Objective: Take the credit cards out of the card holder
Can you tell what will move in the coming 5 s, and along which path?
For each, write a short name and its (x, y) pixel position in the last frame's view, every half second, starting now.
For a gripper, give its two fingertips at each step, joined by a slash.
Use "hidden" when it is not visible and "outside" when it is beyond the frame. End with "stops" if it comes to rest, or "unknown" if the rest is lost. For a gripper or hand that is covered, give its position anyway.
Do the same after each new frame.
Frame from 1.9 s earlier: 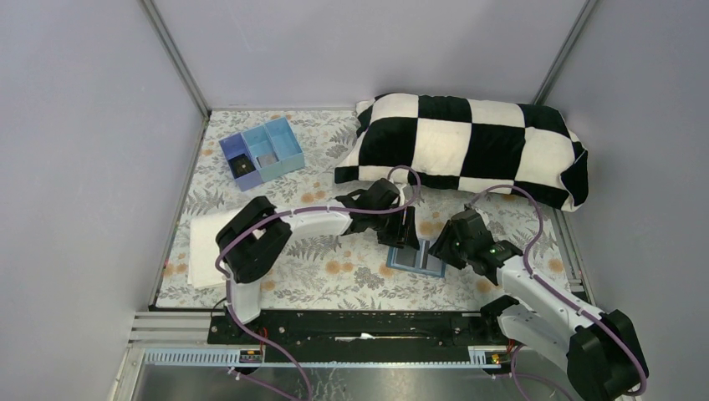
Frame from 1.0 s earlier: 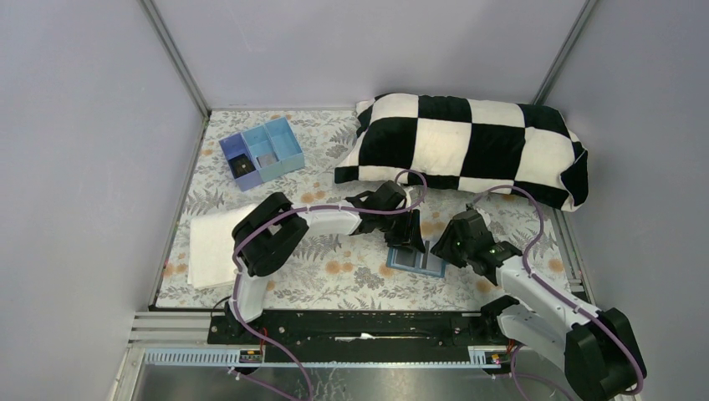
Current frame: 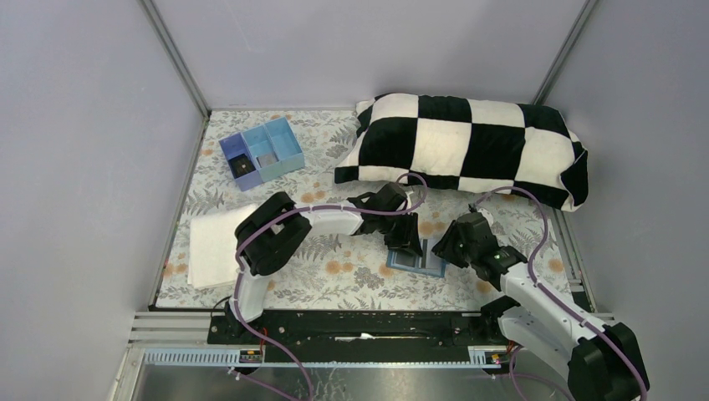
silver card with black stripe: (431, 256) (431, 256) (431, 256) (430, 255) (428, 255) (427, 255) (426, 255) (424, 255) (420, 255) (416, 254) (412, 253)
robot's left gripper: (414, 255)/(422, 255) (414, 255)/(422, 255) (415, 256)/(422, 256) (415, 256)/(422, 256) (416, 256)/(422, 256) (417, 256)/(421, 256) (417, 256)/(417, 256) (414, 254)/(414, 254) (410, 255)/(410, 255) (407, 255)/(407, 255) (403, 253)/(403, 253)

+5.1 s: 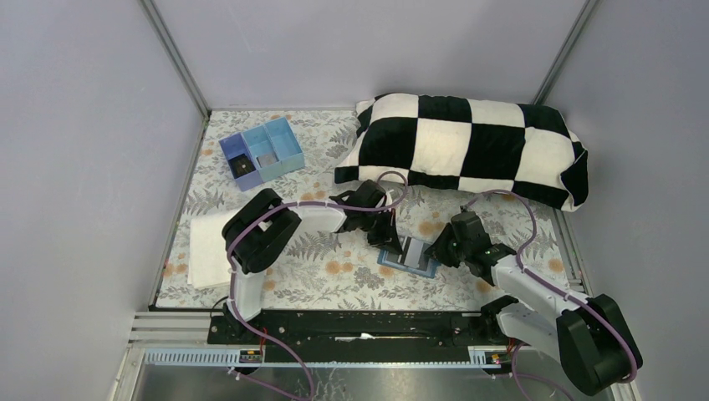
silver card with black stripe: (411, 253) (411, 253) (409, 253) (408, 253) (407, 251) (357, 203) hidden hidden hidden hidden hidden
robot's left gripper: (402, 252)/(402, 252) (401, 252)/(401, 252) (400, 252)/(401, 252) (400, 252)/(407, 251) (404, 252)/(404, 252) (362, 202)/(362, 202) (278, 142)/(278, 142) (263, 147)/(263, 147) (259, 152)/(259, 152) (263, 149)/(267, 147) (278, 141)/(297, 136)
robot's right gripper: (426, 252)/(429, 254) (425, 248)/(428, 250) (415, 253)/(419, 254) (414, 252)/(417, 254) (414, 252)/(417, 254) (415, 235)/(428, 242) (412, 228)/(429, 235) (410, 230)/(431, 239) (409, 231)/(431, 241) (410, 231)/(431, 241) (432, 187)/(464, 195)

